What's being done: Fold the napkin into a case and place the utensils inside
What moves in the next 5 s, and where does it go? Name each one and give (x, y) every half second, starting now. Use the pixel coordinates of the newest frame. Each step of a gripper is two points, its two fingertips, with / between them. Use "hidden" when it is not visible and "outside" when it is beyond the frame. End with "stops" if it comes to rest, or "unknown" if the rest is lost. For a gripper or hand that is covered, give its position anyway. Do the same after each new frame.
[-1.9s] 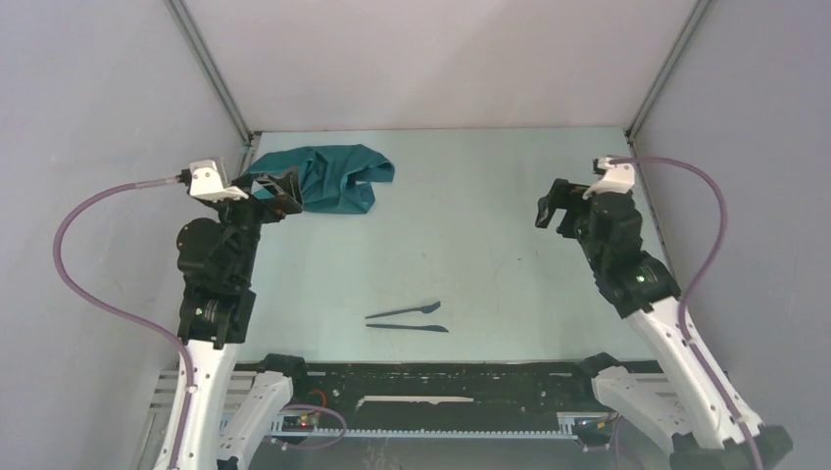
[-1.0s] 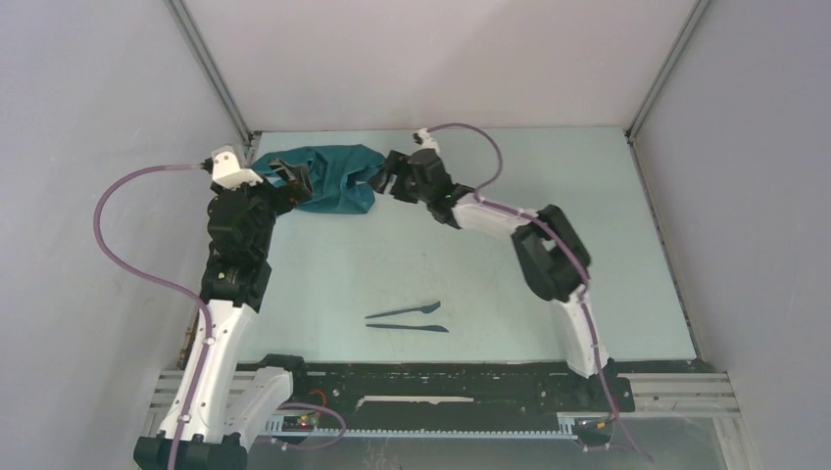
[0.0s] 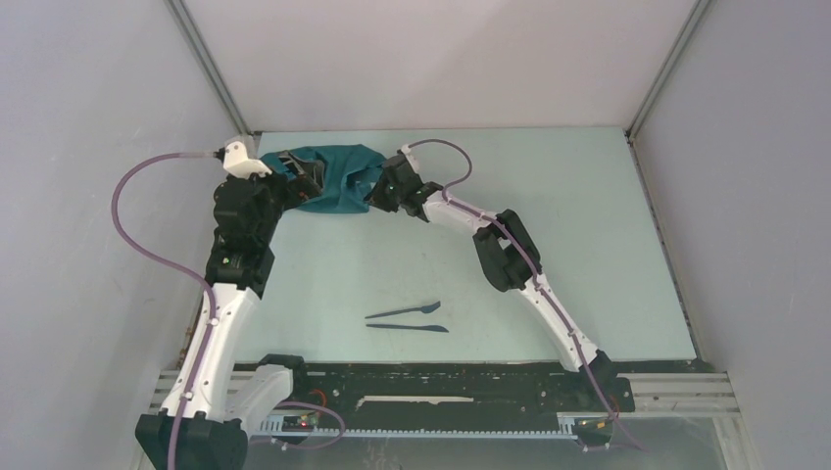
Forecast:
teal cloth napkin: (323, 178) (331, 187) (380, 213) (392, 226) (393, 238) stops
robot's left gripper: (286, 174)/(318, 162) (276, 172)/(307, 158) (283, 183)/(309, 164) (325, 204)/(350, 189) (313, 211)/(332, 191) (320, 210)/(337, 190) (310, 211)/(327, 193) (327, 224)/(340, 203) (318, 206)/(333, 180) (323, 195)/(326, 191) (324, 189)/(324, 189)
robot's right gripper: (367, 200)/(369, 202) (397, 216)/(397, 216) (461, 240)/(461, 240) (440, 268)/(440, 268) (452, 228)/(470, 241) (460, 218)/(466, 229) (454, 220)/(461, 232) (448, 219)/(457, 232) (444, 217)/(454, 231) (442, 218)/(453, 232) (447, 222)/(463, 233)

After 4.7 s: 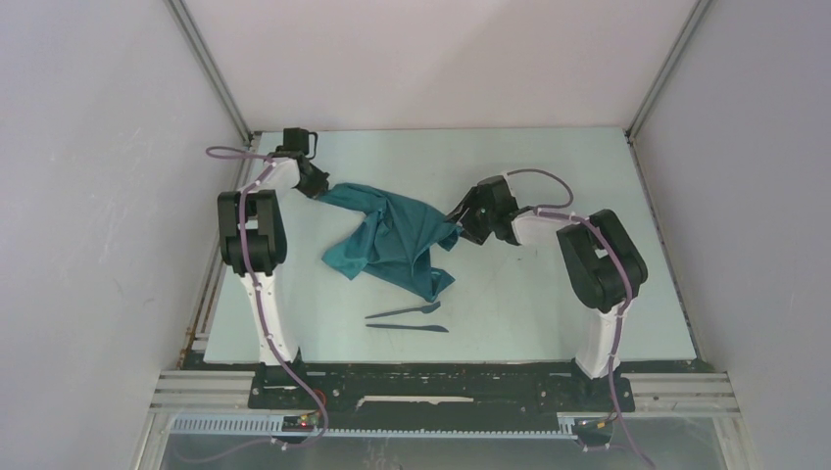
teal cloth napkin: (393, 238) (393, 234) (408, 198) (434, 157) (444, 194) (458, 227) (458, 227) (458, 227) (458, 227) (460, 223) (477, 210)
robot's left gripper: (324, 193)/(324, 193) (323, 177)/(323, 177) (330, 125)/(330, 125) (288, 83)/(288, 83) (382, 79)/(382, 79) (356, 141)/(384, 128) (372, 226)/(397, 211) (374, 230)/(398, 217) (378, 219)/(401, 206) (378, 221)/(402, 207) (386, 221)/(410, 208)
robot's right gripper: (446, 220)/(461, 233) (444, 224)/(455, 231) (478, 180)/(478, 180) (593, 134)/(593, 134) (567, 130)/(567, 130) (533, 183)/(562, 193) (536, 185)/(561, 202) (545, 158)/(558, 175) (538, 158)/(542, 170) (544, 151)/(544, 151) (571, 133)/(571, 133)

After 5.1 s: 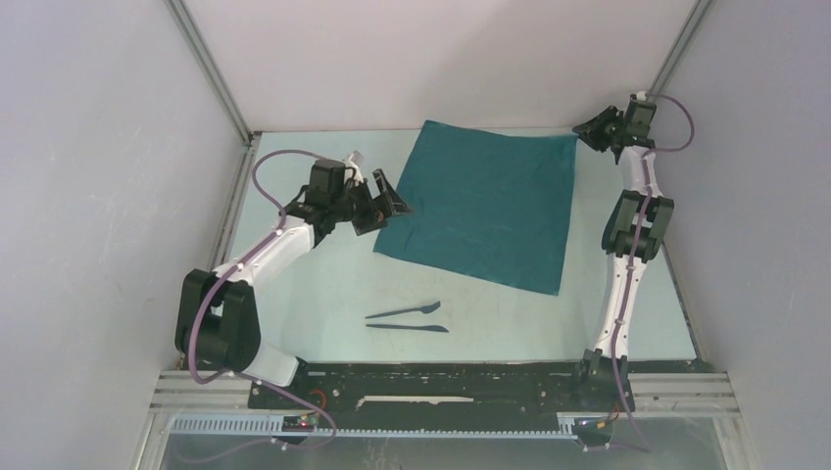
robot's left gripper: (388, 223)/(411, 210) (371, 235)/(395, 219) (370, 252)/(386, 239) (369, 255)/(383, 243) (377, 249)/(377, 249) (377, 269)/(377, 269) (384, 265)/(384, 265) stops
robot's right gripper: (575, 129)/(578, 134) (578, 157)/(600, 178) (546, 242)/(569, 263) (544, 243)/(567, 264) (544, 250)/(568, 273) (550, 270)/(566, 291) (556, 285)/(571, 301) (557, 286)/(570, 301) (558, 293)/(569, 305) (559, 289)/(572, 303) (558, 283)/(570, 296)

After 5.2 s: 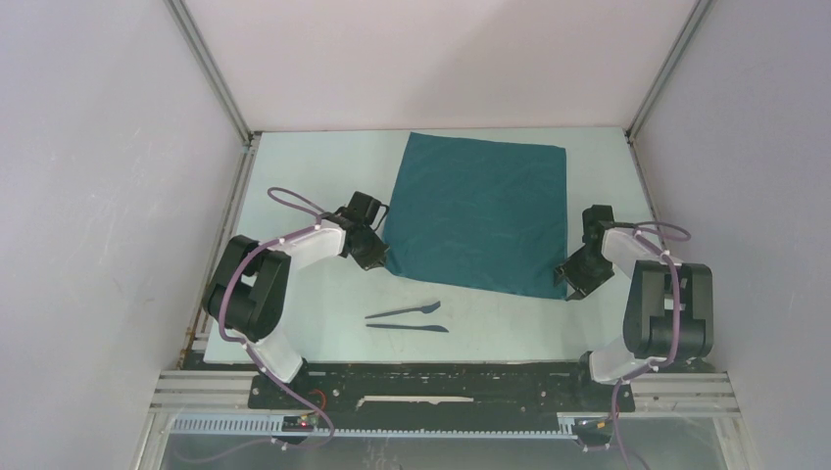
teal cloth napkin: (480, 216) (480, 216) (481, 215) (487, 207) (503, 208) (479, 224) (496, 212) (494, 205) (491, 213) (488, 219) (486, 223)
robot's left gripper: (384, 262)/(384, 262) (384, 262)/(384, 262) (384, 264)/(384, 264) (393, 242)/(393, 242) (372, 173)/(372, 173) (385, 79)/(385, 79) (444, 91)/(444, 91) (432, 116)/(432, 116) (409, 178)/(409, 178) (393, 215)/(393, 215) (388, 218)/(388, 218)
robot's right gripper: (558, 286)/(569, 298) (560, 289)/(570, 301) (564, 295)/(565, 296) (570, 258)/(570, 258) (613, 200)/(613, 200) (647, 156)/(647, 156) (622, 159)/(622, 159) (601, 161)/(601, 161) (569, 225)/(569, 225) (562, 255)/(562, 255) (558, 273)/(558, 273)

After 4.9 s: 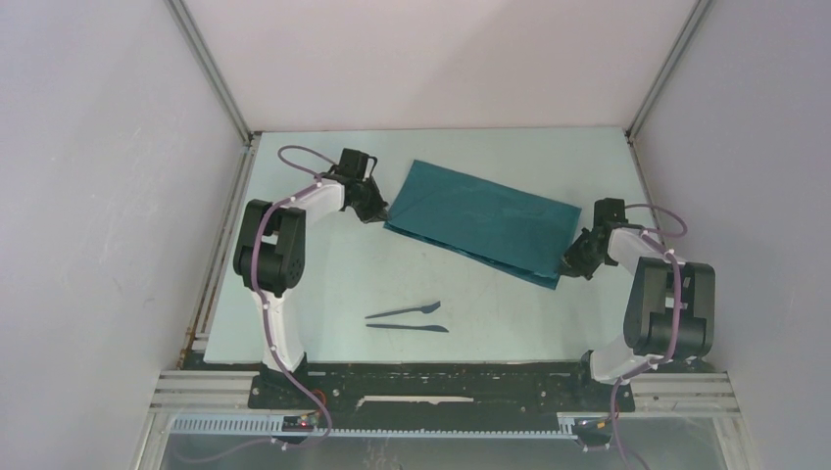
robot's left gripper: (388, 218)/(388, 218) (386, 220)/(386, 220) (385, 223)/(385, 223) (386, 221)/(386, 221) (387, 221)/(387, 221) (387, 221)/(387, 221) (385, 222)/(389, 219) (385, 211)/(399, 203) (390, 220)/(408, 209) (392, 216)/(411, 204) (402, 206)/(420, 192)
robot's right gripper: (559, 272)/(559, 272) (556, 277)/(556, 277) (552, 276)/(552, 276) (552, 276)/(552, 276) (554, 279)/(554, 279) (554, 279)/(554, 279) (551, 275)/(562, 284) (537, 260)/(552, 274) (543, 266)/(557, 281) (537, 260)/(553, 275) (547, 224)/(568, 247)

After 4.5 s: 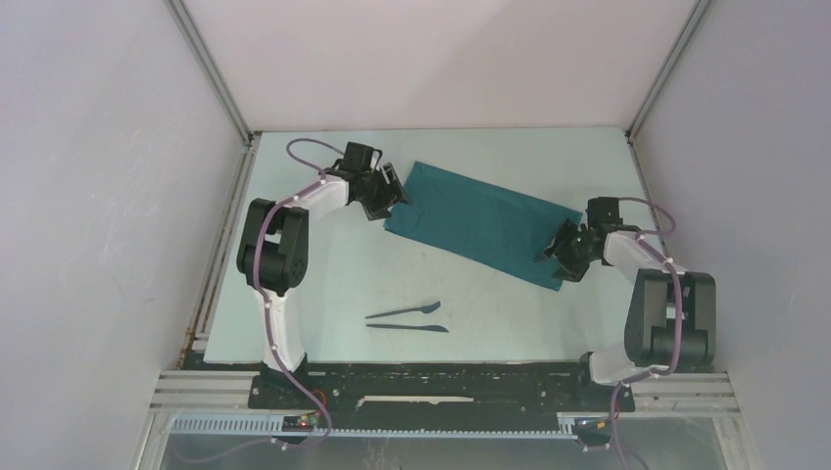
robot's left gripper: (392, 215)/(411, 203) (400, 210)/(418, 196) (437, 153)/(444, 137) (428, 162)/(431, 143) (427, 158)/(428, 138) (427, 154)/(429, 134) (437, 138)/(445, 116) (422, 183)/(441, 173) (411, 208)/(434, 204) stops
robot's right gripper: (536, 260)/(553, 274) (546, 229)/(567, 253) (550, 186)/(558, 210) (557, 178)/(564, 201) (560, 182)/(566, 206) (574, 181)/(587, 205) (563, 213)/(584, 237) (516, 252)/(540, 273) (517, 255)/(542, 275) (528, 260)/(551, 282) (552, 263)/(579, 285)

